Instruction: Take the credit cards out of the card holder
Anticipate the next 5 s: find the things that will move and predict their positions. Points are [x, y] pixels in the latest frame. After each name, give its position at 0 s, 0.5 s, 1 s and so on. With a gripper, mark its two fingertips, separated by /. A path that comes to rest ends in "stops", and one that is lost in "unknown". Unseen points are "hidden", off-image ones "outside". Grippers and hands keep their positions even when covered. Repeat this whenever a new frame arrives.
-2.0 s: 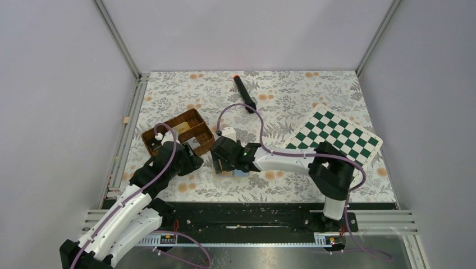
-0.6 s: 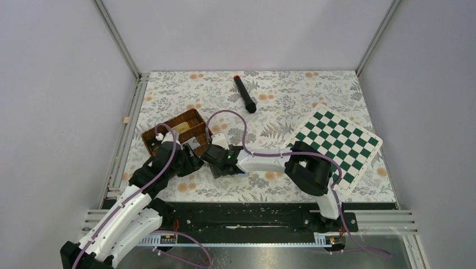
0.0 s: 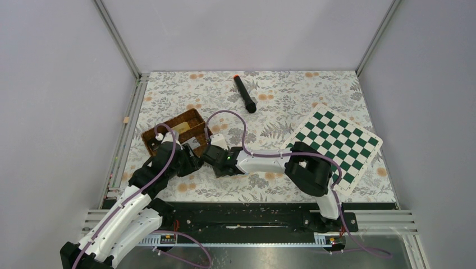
blue card holder: [231, 169] [231, 169] [231, 169] [231, 169] [233, 169] [233, 169] [235, 169] [239, 169] [242, 168] stops
gold credit card: hidden hidden [226, 170] [226, 169] [228, 169] [229, 168] [231, 168] [233, 168] [237, 168] stops
robot's left gripper: [194, 165]/[202, 161] [194, 165]/[202, 162] [195, 165]/[203, 162] [202, 168]/[210, 165] [212, 173]/[219, 171] [215, 170]/[221, 168] [217, 174]/[222, 172] [222, 172]/[228, 170] [227, 169]/[233, 168] stops
robot's right gripper: [220, 170]/[228, 167] [226, 170]/[227, 169] [228, 171]/[228, 171] [228, 168]/[228, 168] [231, 169]/[231, 169] [231, 167]/[231, 167] [233, 168]/[233, 168] [232, 167]/[235, 167] [234, 165]/[241, 166] [236, 167]/[241, 168] [236, 167]/[244, 169]

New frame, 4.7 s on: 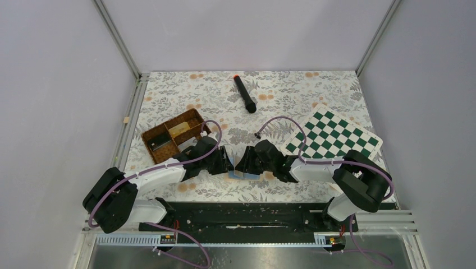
gold credit card: [239, 169] [240, 169] [241, 170] [242, 170] [244, 170] [246, 170] [248, 169] stops
robot's left gripper: [229, 170]/[234, 169] [229, 170]/[235, 169] [231, 170]/[236, 169] [232, 170]/[238, 169] [234, 170]/[240, 169] [237, 171]/[243, 170] [238, 170]/[244, 169] [231, 168]/[236, 168] [237, 171]/[242, 170] [243, 171]/[248, 170] [244, 172]/[248, 171]
robot's right gripper: [236, 167]/[242, 168] [236, 167]/[244, 169] [234, 164]/[244, 166] [236, 164]/[246, 166] [239, 163]/[250, 165] [239, 159]/[251, 160] [244, 162]/[251, 162] [250, 164]/[252, 165] [256, 169]/[260, 170] [255, 168]/[266, 168] [256, 166]/[262, 166]

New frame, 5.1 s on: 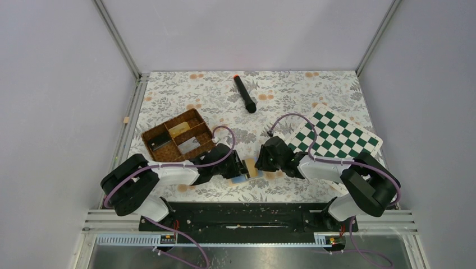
robot's left gripper: [243, 173]/[248, 171] [244, 172]/[248, 171] [246, 172]/[246, 172] [241, 174]/[241, 174] [235, 176]/[235, 176] [231, 174]/[233, 173] [234, 172]/[238, 171] stops
robot's right gripper: [256, 165]/[260, 166] [255, 165]/[259, 166] [255, 165]/[258, 166] [255, 165]/[258, 166] [255, 165]/[259, 166] [258, 159]/[266, 159] [251, 164]/[252, 163] [245, 169]/[246, 169] [244, 168]/[245, 168] [248, 168]/[249, 168] [251, 167]/[252, 168]

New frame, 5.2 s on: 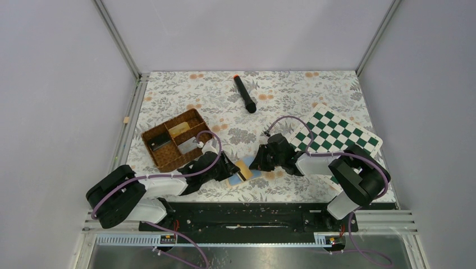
gold credit card: [243, 170] [243, 170] [243, 170] [241, 170] [232, 171] [227, 167] [227, 167] [230, 168] [235, 167] stops
robot's left gripper: [234, 171]/[239, 168] [235, 170]/[240, 168] [236, 169]/[240, 168] [237, 169]/[237, 169] [223, 172]/[223, 172] [219, 163]/[219, 163] [223, 167]/[223, 167] [223, 169]/[224, 168] [213, 157]/[222, 151] [215, 161]/[225, 161] [227, 163]/[233, 165]
robot's right gripper: [250, 167]/[251, 167] [250, 167]/[251, 167] [249, 166]/[250, 167] [248, 166]/[249, 166] [250, 164]/[256, 164] [245, 172]/[251, 163] [233, 182]/[237, 170] [230, 171]/[230, 171] [242, 158]/[242, 158] [243, 166]/[243, 166] [243, 161]/[243, 161]

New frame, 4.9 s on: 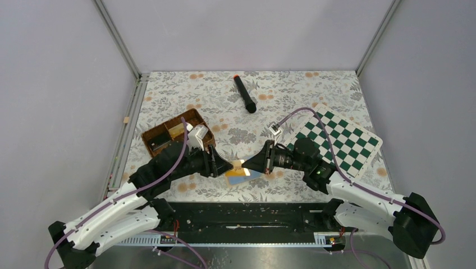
gold credit card: [237, 169] [240, 161] [240, 161] [234, 154] [205, 131] [187, 122] [180, 125] stops
robot's left gripper: [225, 164]/[232, 165] [230, 161]/[232, 161] [230, 159]/[230, 159] [229, 157]/[229, 157] [196, 124]/[196, 124] [176, 115]/[176, 115] [178, 121]/[178, 121] [180, 121]/[180, 121] [180, 123]/[180, 123] stops
robot's right gripper: [242, 164]/[242, 164] [246, 156]/[246, 156] [246, 156]/[246, 156] [246, 155]/[249, 155] [254, 149]/[264, 148] [270, 155]/[284, 156] [260, 143]/[278, 144] [258, 140]/[276, 140] stops

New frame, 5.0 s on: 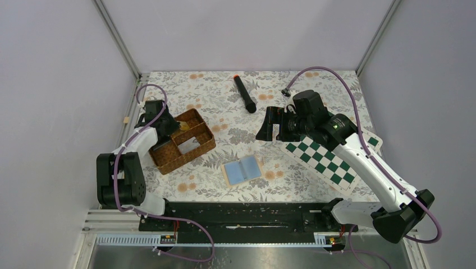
robot's left gripper: [179, 125]/[179, 125] [177, 126]/[177, 126] [176, 127]/[176, 127] [174, 129]/[174, 129] [168, 130]/[170, 127] [160, 123]/[164, 120] [179, 122]/[184, 119] [187, 118]/[187, 118] [192, 121]/[192, 121] [189, 120]/[189, 120] [186, 123]/[186, 123]
robot's right gripper: [257, 137]/[276, 137] [257, 136]/[276, 137] [258, 136]/[276, 137] [258, 136]/[276, 137] [258, 135]/[277, 136] [258, 135]/[277, 137] [260, 142]/[279, 144] [263, 146]/[281, 147] [261, 141]/[280, 143] [260, 138]/[279, 140] [261, 137]/[279, 139]

